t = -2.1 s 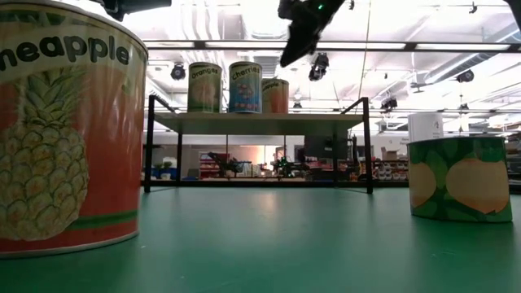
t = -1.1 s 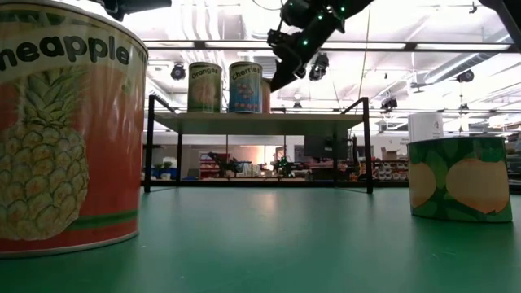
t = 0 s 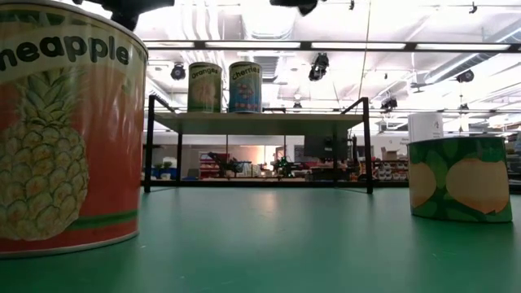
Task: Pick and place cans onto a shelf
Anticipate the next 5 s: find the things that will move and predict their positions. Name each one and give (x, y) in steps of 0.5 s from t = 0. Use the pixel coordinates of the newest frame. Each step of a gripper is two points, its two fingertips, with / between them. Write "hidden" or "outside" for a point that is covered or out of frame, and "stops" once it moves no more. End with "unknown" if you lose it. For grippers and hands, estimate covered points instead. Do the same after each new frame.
robot's left gripper: (173, 1)/(173, 1) (190, 32)/(190, 32) (197, 27)/(197, 27) (197, 24)/(197, 24) (195, 33)/(195, 33) (194, 42)/(194, 42) (201, 40)/(201, 40) (198, 19)/(198, 19) stops
robot's right gripper: (269, 5)/(269, 5) (292, 70)/(292, 70) (269, 72)/(269, 72) (254, 90)/(254, 90) (257, 75)/(257, 75) (350, 68)/(350, 69) outside outside outside (109, 11)/(93, 29) (99, 66)/(99, 67)

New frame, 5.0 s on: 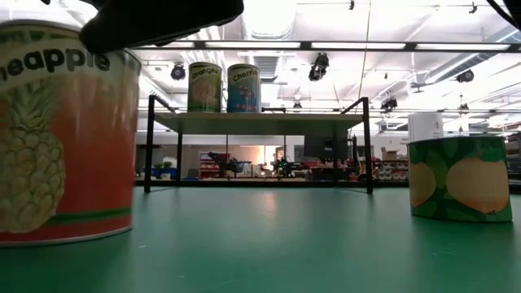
red pineapple can: (64, 133) (107, 136) (117, 137) (113, 137) (112, 138) (124, 101) (158, 56) (243, 31) (290, 50) (292, 80) (288, 90)
robot's left gripper: (196, 21)/(196, 21) (195, 24)/(195, 24) (194, 24)/(194, 24) (194, 24)/(194, 24) (194, 24)/(194, 24) (194, 25)/(194, 25) (194, 26)/(194, 26) (193, 21)/(193, 21) outside outside outside
robot's right gripper: (99, 66)/(99, 67) (147, 3)/(147, 3) outside (126, 23)/(115, 36) (122, 77)/(117, 79) (100, 43)/(100, 43) outside outside (290, 15)/(290, 15) (288, 63)/(288, 63) (284, 62)/(283, 63)

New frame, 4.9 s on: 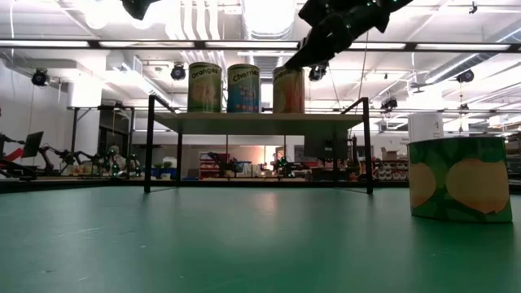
red pineapple can: (288, 90) (288, 90) (291, 90) (295, 90) (292, 90) (290, 90) (290, 90) (288, 89) (282, 89) (277, 89) (277, 89)
robot's right gripper: (285, 66)/(284, 67) (282, 44)/(282, 47) (286, 71)/(285, 71) (303, 60)/(303, 60) (306, 84)/(306, 84) (295, 88)/(295, 88) (292, 73)/(293, 73) (306, 86)/(306, 86) (296, 83)/(296, 83) (294, 79)/(294, 79) (302, 57)/(302, 57)

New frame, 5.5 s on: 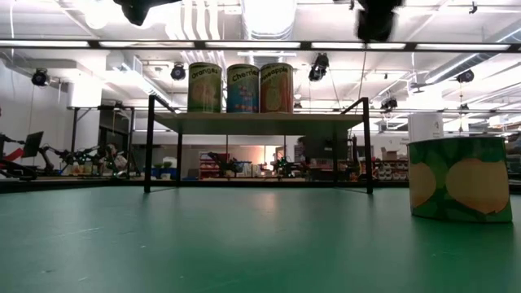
teal peaches can: hidden hidden hidden hidden hidden (517, 174) (516, 174) (514, 173) (496, 164) (435, 115) (373, 67)
robot's left gripper: outside outside outside outside outside outside outside outside outside outside (198, 4)/(198, 4)
robot's right gripper: (364, 48)/(364, 48) outside outside outside outside outside outside (497, 122)/(510, 124) (483, 167)/(505, 172) (460, 126)/(471, 131) (331, 34)/(336, 4)

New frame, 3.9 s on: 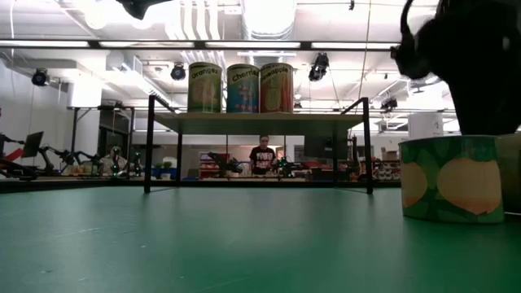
teal peaches can: (509, 173) (447, 125) (386, 77) (324, 28) (319, 42) (317, 46) (318, 46) (325, 46) (326, 52) (322, 61) (317, 67)
robot's left gripper: outside outside outside (223, 8)/(223, 7) (264, 38)/(265, 10) (265, 62)/(274, 43) (257, 60)/(262, 36) (269, 31)/outside (290, 26)/(294, 11) (298, 30)/(308, 30) (288, 43)/(303, 47)
robot's right gripper: (480, 150)/(503, 155) (487, 162)/(500, 166) (335, 29)/(337, 8) (322, 55)/(325, 20) (318, 73)/(311, 37) (317, 75)/(310, 38) (320, 72)/(311, 34) (331, 77)/(318, 39) (331, 87)/(320, 50) (324, 91)/(318, 57) (317, 93)/(312, 62)

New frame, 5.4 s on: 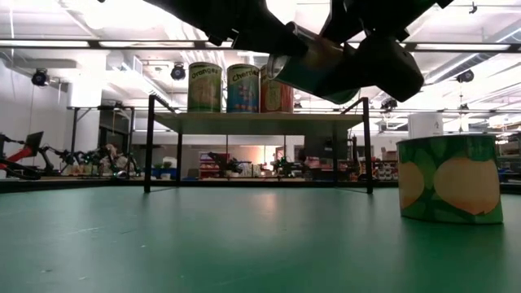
teal peaches can: (314, 63) (314, 46) hidden hidden hidden hidden hidden hidden hidden hidden (304, 1)
robot's left gripper: (288, 46)/(300, 50) (289, 43)/(302, 45) outside outside outside outside outside outside outside outside outside
robot's right gripper: (316, 92)/(311, 60) (318, 85)/(312, 50) outside outside outside outside outside outside outside outside outside

